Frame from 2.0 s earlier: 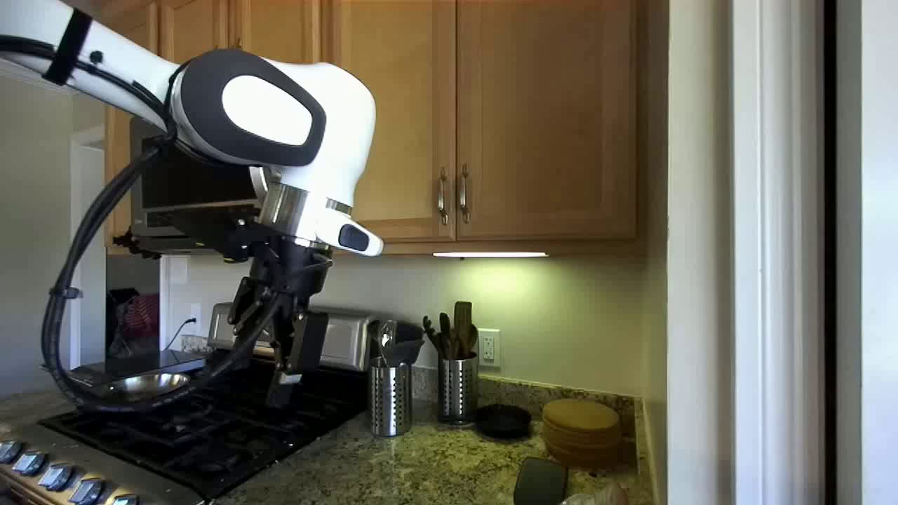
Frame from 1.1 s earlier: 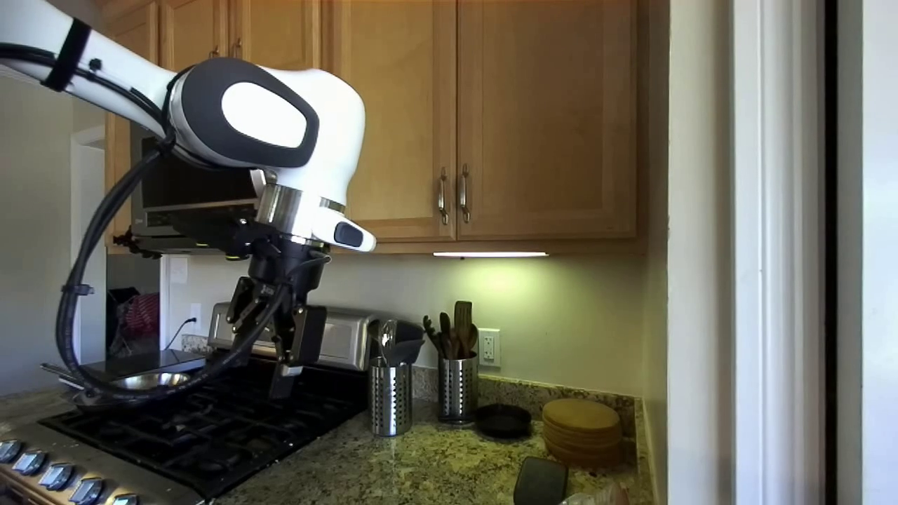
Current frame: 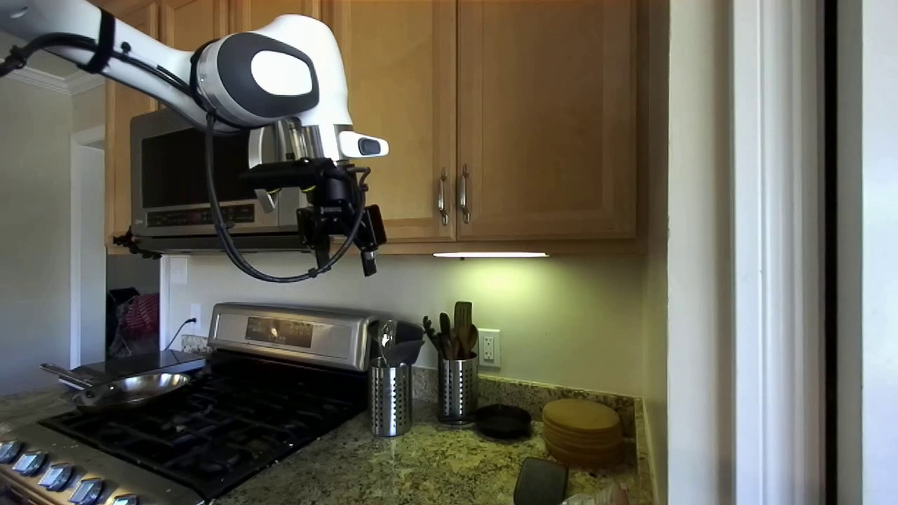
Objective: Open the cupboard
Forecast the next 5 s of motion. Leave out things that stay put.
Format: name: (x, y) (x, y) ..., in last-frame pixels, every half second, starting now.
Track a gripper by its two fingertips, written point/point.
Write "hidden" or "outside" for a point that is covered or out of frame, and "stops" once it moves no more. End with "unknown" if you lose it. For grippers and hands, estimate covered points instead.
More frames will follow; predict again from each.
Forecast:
gripper: (370, 275)/(328, 272) (370, 273)/(328, 271) (364, 262)/(330, 259) (389, 239)/(357, 240) (414, 205)/(381, 210) (440, 196)/(407, 203) (458, 203)/(424, 208) (462, 207)/(428, 211) (455, 194)/(420, 202) (447, 194)/(412, 202) (445, 203)/(419, 208)

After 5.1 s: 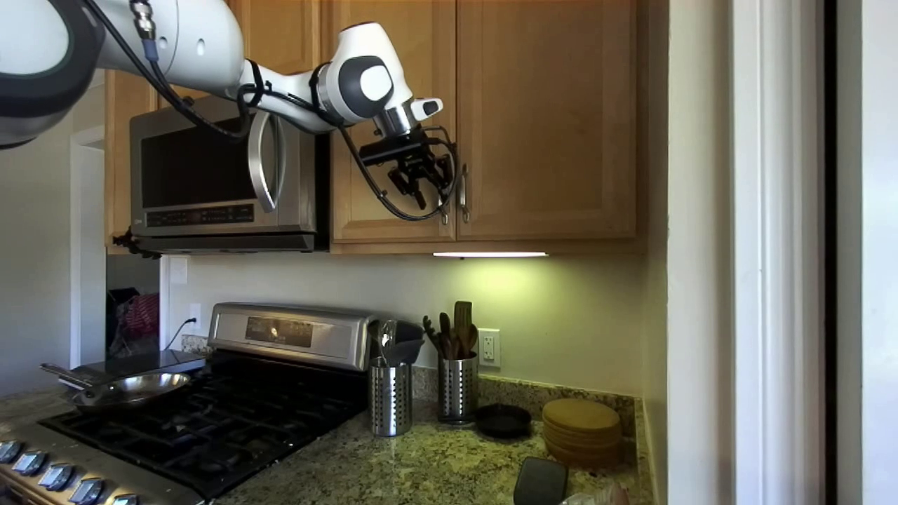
wooden cupboard door: (394, 119) (394, 119) (394, 119) (383, 119) (369, 119) (343, 119) (316, 119) (312, 119) stops
gripper: (446, 204)/(424, 208) (446, 204)/(439, 206) (445, 204)/(439, 206) (435, 202)/(428, 203) (400, 197)/(394, 199) (340, 191)/(333, 194) (280, 189)/(264, 192) (279, 186)/(242, 189) (257, 177)/(212, 178) (240, 153)/(198, 157) (344, 198)/(306, 206)

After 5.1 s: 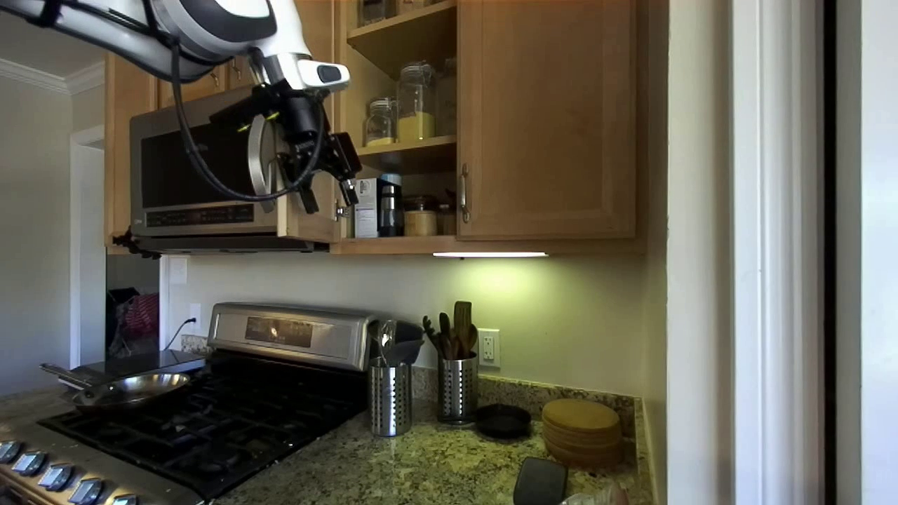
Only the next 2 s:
wooden cupboard door: (307, 119) (305, 119) (299, 119) (284, 119) (270, 119)
gripper: (352, 204)/(315, 212) (362, 209)/(325, 216) (347, 205)/(311, 210) (320, 212)/(283, 213) (314, 258)/(280, 256)

